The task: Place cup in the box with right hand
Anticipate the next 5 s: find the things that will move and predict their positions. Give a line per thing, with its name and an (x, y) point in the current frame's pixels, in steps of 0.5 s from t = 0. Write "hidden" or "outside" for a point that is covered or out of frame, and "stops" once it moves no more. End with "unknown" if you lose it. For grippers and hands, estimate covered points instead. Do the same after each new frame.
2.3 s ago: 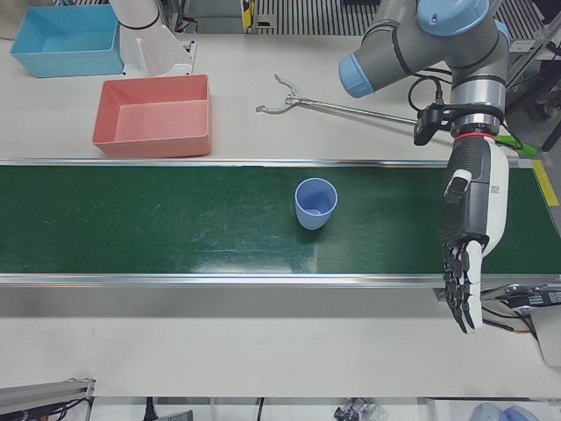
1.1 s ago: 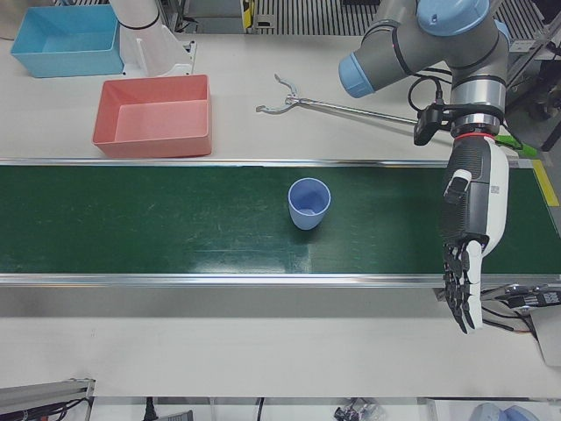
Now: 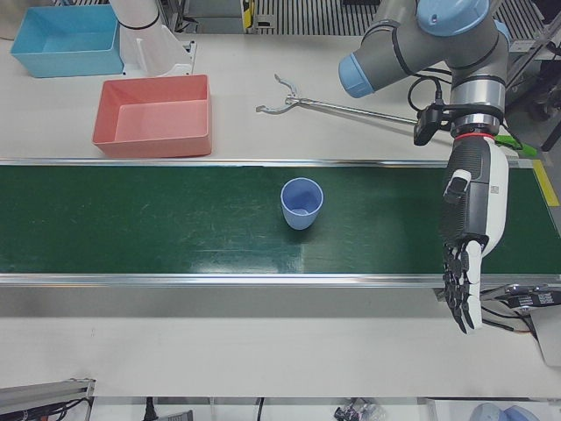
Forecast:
blue plastic cup: (302, 203) (299, 203) (295, 203) (292, 203) (288, 203) (285, 203) (282, 203) (280, 203) (277, 203) (273, 203) (270, 203)

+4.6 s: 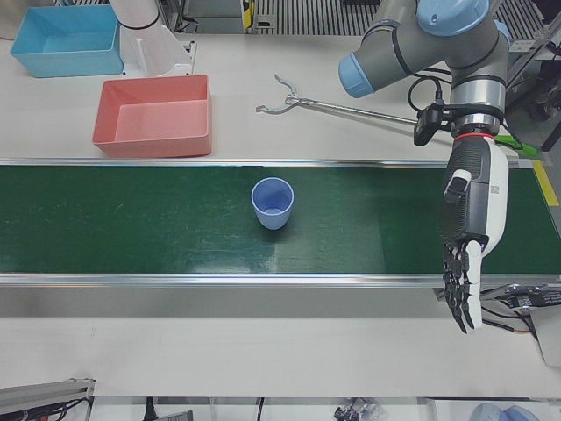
blue plastic cup: (273, 203) (270, 203) (267, 203) (265, 203) (262, 203) (258, 203) (254, 203) (251, 203) (248, 203) (245, 203) (242, 203)

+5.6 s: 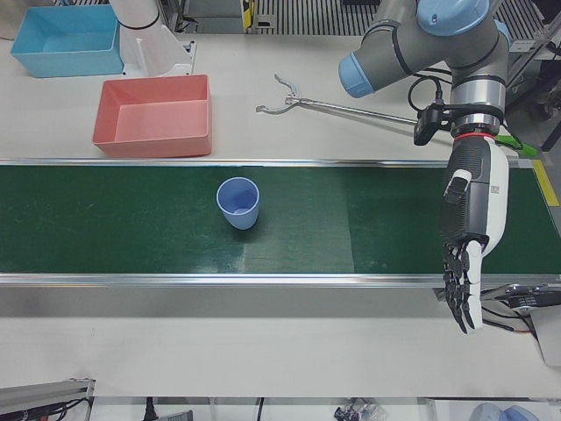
blue plastic cup: (238, 203) (235, 203) (232, 203) (229, 203) (225, 203) (222, 203) (219, 203) (216, 203) (213, 203) (210, 203) (207, 203)

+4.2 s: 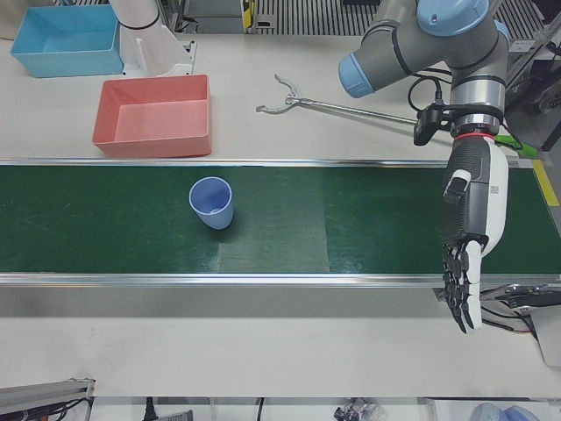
blue plastic cup: (211, 203) (209, 203) (206, 203) (202, 203) (199, 203) (196, 203) (194, 203) (190, 203) (187, 203) (184, 203) (181, 203)

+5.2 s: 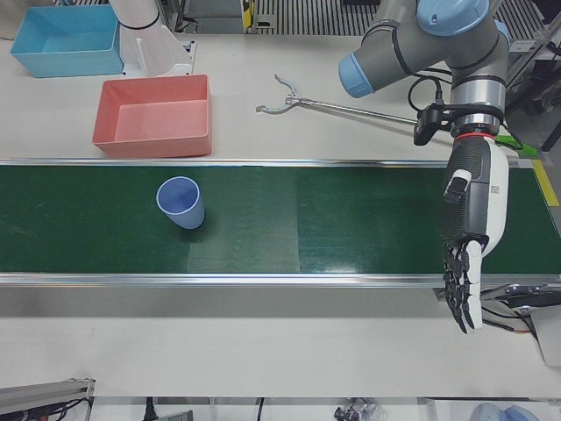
blue plastic cup: (181, 203) (178, 203) (175, 202) (172, 202) (169, 202) (166, 202) (162, 202) (159, 202) (155, 202) (153, 202) (150, 202)

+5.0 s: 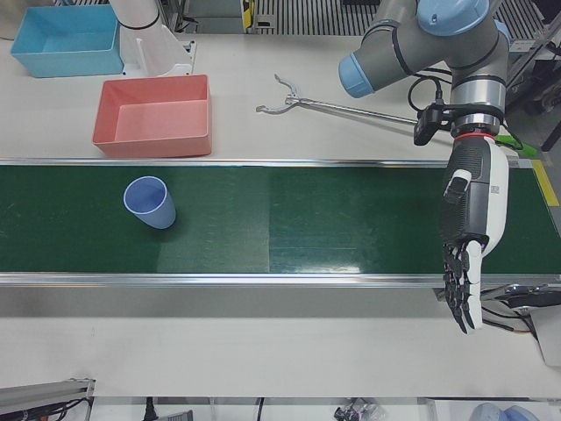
blue plastic cup: (150, 202) (147, 202) (144, 202) (141, 202) (138, 202) (135, 202) (132, 202) (129, 202) (126, 202) (124, 202) (121, 202)

